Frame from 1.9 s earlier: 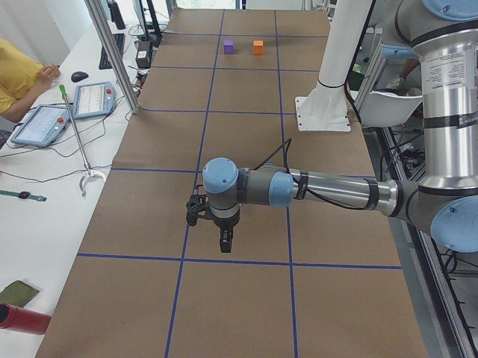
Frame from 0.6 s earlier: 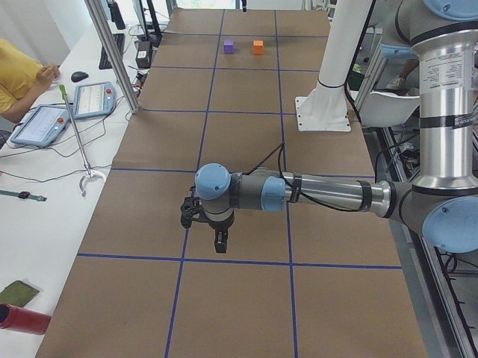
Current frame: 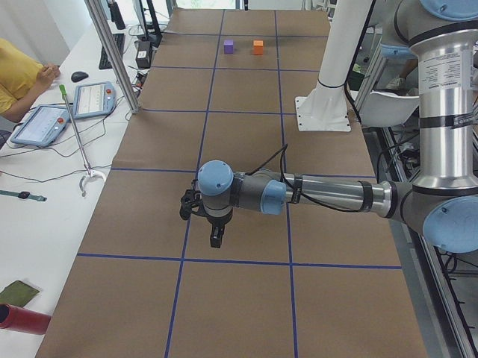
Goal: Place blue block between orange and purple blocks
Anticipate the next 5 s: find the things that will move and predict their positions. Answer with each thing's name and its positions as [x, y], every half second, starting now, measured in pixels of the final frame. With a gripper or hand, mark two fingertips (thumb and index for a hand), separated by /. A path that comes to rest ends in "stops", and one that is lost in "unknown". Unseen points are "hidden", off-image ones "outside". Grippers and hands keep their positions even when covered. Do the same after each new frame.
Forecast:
light blue block: hidden [236, 198] [236, 198] [236, 198] [236, 198] [236, 169] [237, 131] [246, 84] [245, 78] stops
robot's left gripper: [219, 243]/[224, 218] [222, 221]/[227, 199] [225, 206]/[233, 188] [229, 200]/[239, 184] [231, 206]/[240, 191] [235, 196]/[239, 185] [242, 134]/[242, 124] [249, 89]/[248, 81] [245, 81]/[245, 74] [247, 81]/[248, 74] [249, 82]/[249, 75]

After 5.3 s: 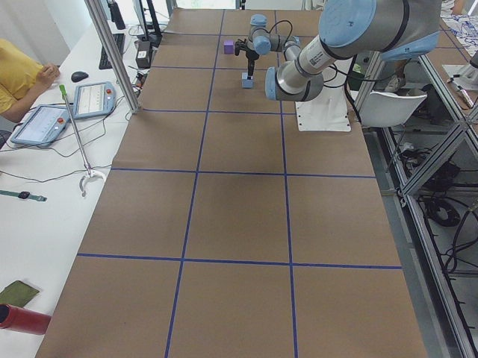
robot's left gripper: [249, 79]/[250, 69] [250, 71]/[250, 60] [243, 86]/[245, 73] [240, 99]/[242, 86] [240, 101]/[242, 88] [240, 102]/[242, 89] [241, 103]/[243, 90] [241, 105]/[243, 92] [241, 106]/[243, 93] stops
robot's right gripper: [243, 11]/[241, 9] [233, 20]/[232, 16] [232, 45]/[232, 39] [241, 72]/[241, 64] [246, 79]/[246, 71] [247, 82]/[246, 73] [248, 85]/[247, 76] [246, 82]/[245, 76] [242, 57]/[241, 52] [243, 45]/[243, 40] [242, 46]/[243, 41]

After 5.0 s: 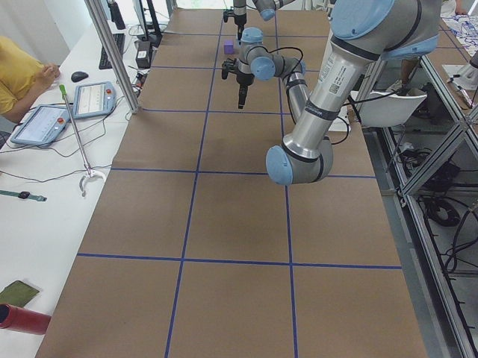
robot's left gripper: [240, 109]/[242, 96] [240, 109]/[242, 97] [240, 110]/[242, 97] [239, 110]/[242, 97] [239, 110]/[241, 97] [239, 110]/[241, 98] [239, 111]/[241, 98] [239, 111]/[241, 98] [239, 110]/[241, 97] [230, 121]/[235, 108] [212, 147]/[221, 132]
robot's right gripper: [242, 46]/[243, 41] [243, 47]/[244, 42] [244, 48]/[245, 43] [245, 50]/[245, 45] [245, 51]/[246, 46] [245, 51]/[245, 46] [244, 52]/[244, 47] [243, 52]/[243, 46] [243, 49]/[243, 41] [239, 32]/[239, 25] [237, 16]/[238, 11]

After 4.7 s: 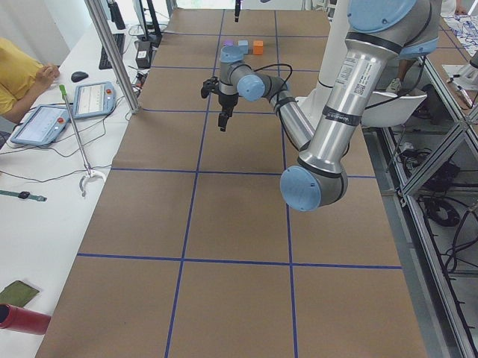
human hand on the left: [49, 66]/[57, 66] [48, 67]/[56, 67] [48, 67]/[56, 67] [48, 67]/[56, 67] [47, 67]/[56, 67] [47, 67]/[55, 67] [47, 67]/[55, 67] [47, 67]/[55, 67] [48, 67]/[57, 67] [50, 72]/[59, 76] [52, 77]/[61, 85]
robot's left gripper: [223, 131]/[229, 118] [200, 165]/[211, 149] [173, 216]/[189, 196] [164, 235]/[181, 213] [166, 233]/[182, 211] [171, 238]/[187, 215] [175, 240]/[189, 217] [185, 246]/[197, 221] [185, 243]/[197, 218] stops
robot's right gripper: [237, 23]/[238, 17] [237, 12]/[238, 7] [235, 6]/[236, 1] [227, 5]/outside [223, 6]/outside [220, 8]/[220, 2] [217, 10]/[217, 4] [218, 10]/[217, 4] stops

